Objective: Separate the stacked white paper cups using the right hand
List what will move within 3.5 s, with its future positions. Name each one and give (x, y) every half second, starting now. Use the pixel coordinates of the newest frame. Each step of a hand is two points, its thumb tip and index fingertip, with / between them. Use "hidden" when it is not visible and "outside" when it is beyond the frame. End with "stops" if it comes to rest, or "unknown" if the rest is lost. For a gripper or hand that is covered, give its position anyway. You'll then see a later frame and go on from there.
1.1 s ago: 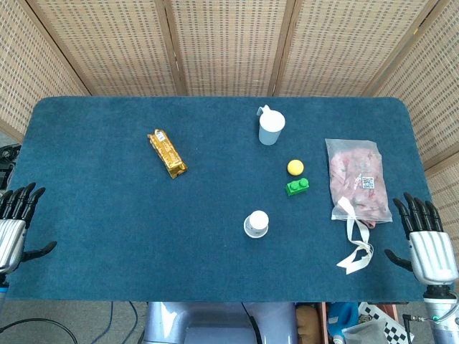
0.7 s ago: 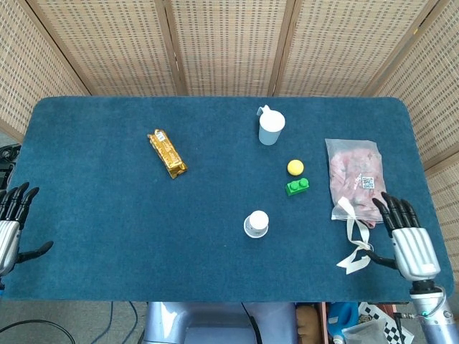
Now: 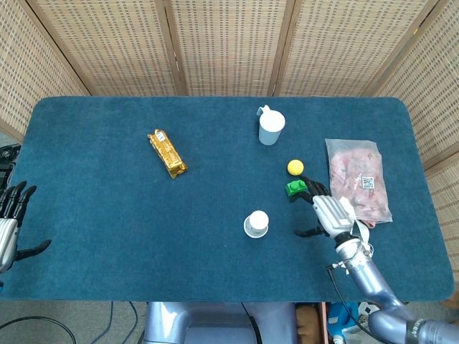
white paper cup: (256, 224) (256, 224) (256, 224) (255, 224) (253, 222) (241, 213) (230, 215) (227, 222)
right robot hand: (295, 232)/(290, 200) (268, 235)/(262, 204) (261, 231)/(257, 205) (259, 231)/(256, 209) (258, 230)/(255, 208) (247, 222)/(244, 199) (236, 224)/(231, 201) (236, 232)/(225, 196)

